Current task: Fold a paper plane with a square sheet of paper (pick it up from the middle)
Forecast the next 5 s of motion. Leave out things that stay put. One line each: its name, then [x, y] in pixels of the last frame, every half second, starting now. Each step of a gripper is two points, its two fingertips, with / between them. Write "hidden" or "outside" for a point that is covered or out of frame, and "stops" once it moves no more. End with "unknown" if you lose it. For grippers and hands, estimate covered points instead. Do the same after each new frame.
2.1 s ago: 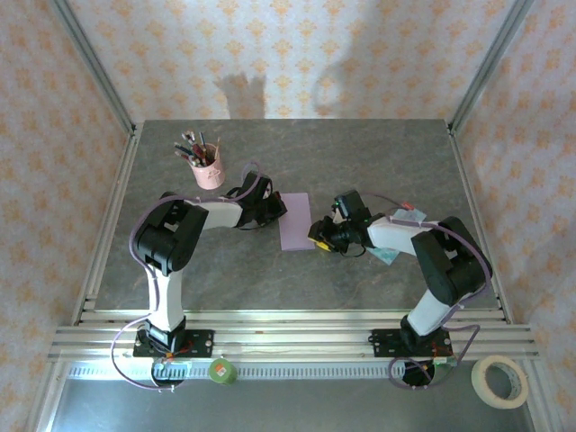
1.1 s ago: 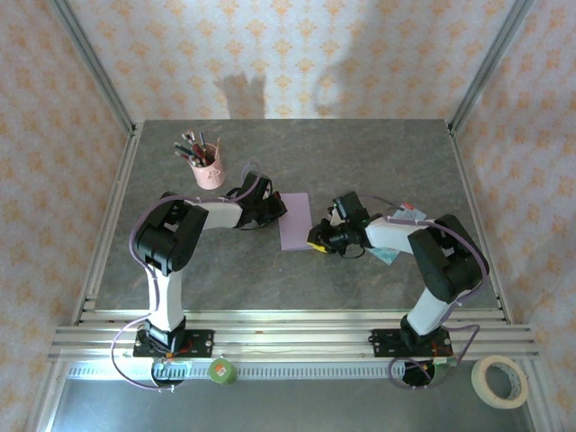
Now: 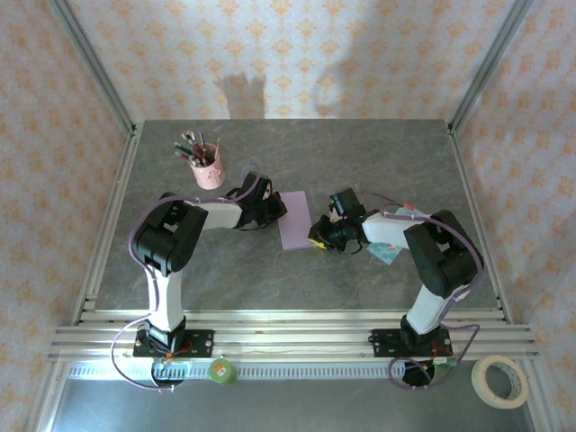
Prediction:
robot's left gripper: [284, 211]/[285, 211] [284, 206]/[285, 206] [280, 202]/[280, 201] [281, 203]/[282, 203] [284, 203]/[284, 203] [284, 203]/[285, 203] [284, 203]/[285, 203] [284, 203]/[285, 203] [284, 202]/[285, 202] [277, 185]/[278, 185] [288, 209]/[288, 209]
robot's right gripper: [310, 239]/[314, 241] [313, 240]/[313, 240] [313, 239]/[313, 239] [301, 232]/[301, 232] [292, 227]/[292, 227] [293, 226]/[293, 226] [294, 226]/[294, 226] [294, 228]/[294, 228] [293, 226]/[294, 227] [288, 221]/[294, 226] [293, 226]/[293, 226]

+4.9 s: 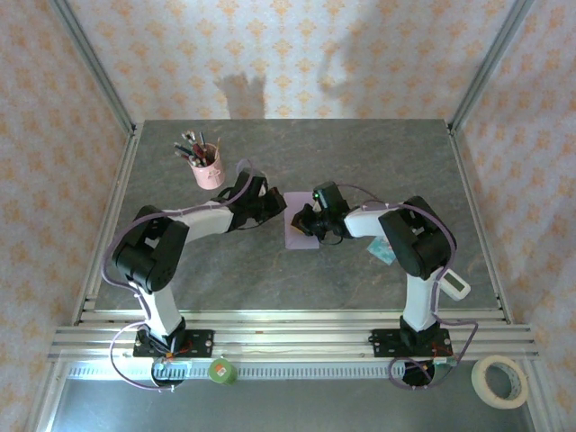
robot's left gripper: [284, 205]/[285, 204] [288, 218]/[289, 218] [286, 222]/[287, 222] [285, 223]/[285, 222] [285, 222]/[285, 221] [288, 225]/[289, 225] [286, 227]/[286, 227] [287, 226]/[287, 225] [287, 225]/[288, 225] [290, 220]/[290, 220] [300, 228]/[301, 227]
robot's right gripper: [292, 225]/[293, 226] [293, 226]/[293, 226] [293, 226]/[293, 226] [295, 226]/[295, 226] [298, 226]/[298, 226] [299, 225]/[299, 225] [300, 224]/[300, 224] [328, 213]/[328, 213] [305, 218]/[305, 218] stops

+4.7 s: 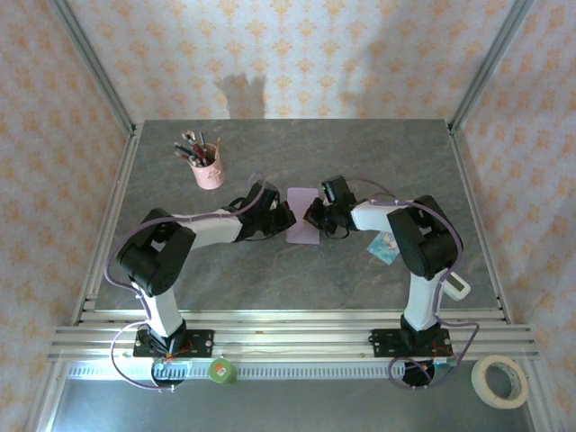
robot's left gripper: [294, 221]/[294, 220] [301, 228]/[301, 228] [299, 228]/[299, 227] [296, 229]/[297, 229] [294, 229]/[295, 229] [290, 234]/[290, 233] stops
robot's right gripper: [306, 219]/[306, 219] [306, 219]/[306, 219] [306, 219]/[306, 219] [306, 219]/[306, 219] [307, 220]/[307, 220] [307, 220]/[307, 220] [304, 210]/[304, 210] [296, 224]/[296, 224] [298, 227]/[298, 227] [332, 208]/[332, 208] [303, 218]/[303, 218]

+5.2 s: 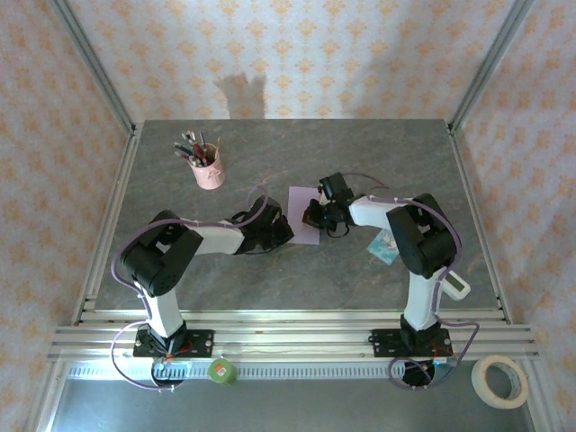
robot's left gripper: [291, 235]/[291, 234] [299, 229]/[300, 229] [293, 237]/[293, 236] [280, 233]/[286, 230] [288, 221]/[293, 217] [290, 218]/[292, 216] [286, 222]/[288, 221] [286, 222]/[288, 221] [286, 222]/[288, 221] [285, 222]/[287, 220] [276, 212]/[280, 207]
robot's right gripper: [305, 222]/[305, 222] [305, 222]/[305, 222] [304, 222]/[304, 222] [302, 224]/[302, 224] [311, 214]/[316, 218] [311, 218]/[316, 223] [307, 219]/[312, 224] [306, 221]/[309, 224] [307, 221]/[310, 224] [299, 221]/[301, 223] [300, 221]/[300, 221]

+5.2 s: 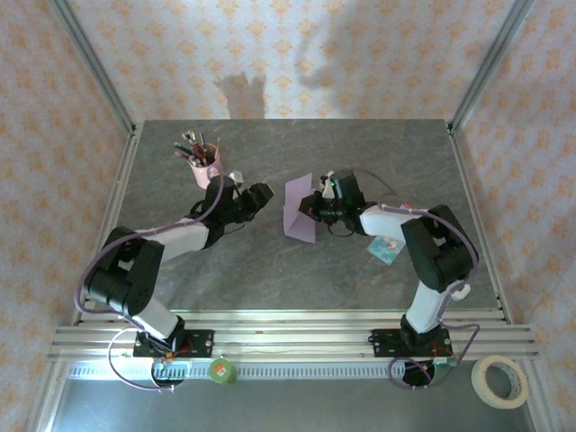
purple folded paper: [300, 208] [284, 174] [282, 175] [284, 177] [269, 170] [244, 174] [256, 191] [278, 208] stops
robot's left gripper: [263, 203]/[273, 193] [267, 191]/[275, 179] [275, 187]/[278, 181] [275, 188]/[276, 186] [265, 185]/[266, 185] [242, 182]/[243, 182] [253, 195]/[254, 195] [285, 216]/[296, 217] [252, 205]/[271, 196] [240, 224]/[261, 210] [249, 231]/[264, 219]
robot's right gripper: [298, 208]/[298, 208] [287, 179]/[287, 179] [286, 180]/[286, 180] [287, 179]/[288, 180] [315, 165]/[325, 173] [335, 162]/[350, 172] [349, 166]/[364, 177] [351, 168]/[365, 179] [318, 186]/[326, 190] [288, 220]/[290, 220] [290, 224]/[292, 224]

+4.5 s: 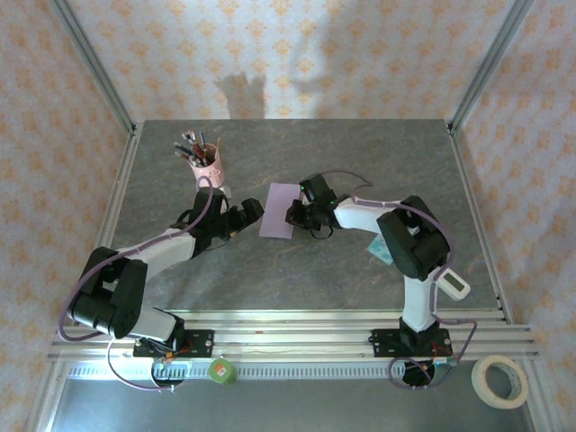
robot's left gripper: [240, 224]/[261, 210] [248, 230]/[264, 219] [259, 236]/[267, 231] [258, 236]/[267, 230] [268, 232]/[276, 226] [268, 224]/[276, 217] [268, 217]/[274, 213] [268, 216]/[269, 216] [265, 212]/[265, 212] stops
robot's right gripper: [288, 220]/[290, 220] [290, 224]/[292, 224] [290, 224]/[292, 224] [291, 224]/[292, 224] [291, 224]/[292, 224] [291, 224]/[292, 224] [291, 224]/[292, 224] [294, 219]/[298, 219] [287, 205]/[307, 198] [272, 231]/[287, 214] [274, 238]/[286, 221]

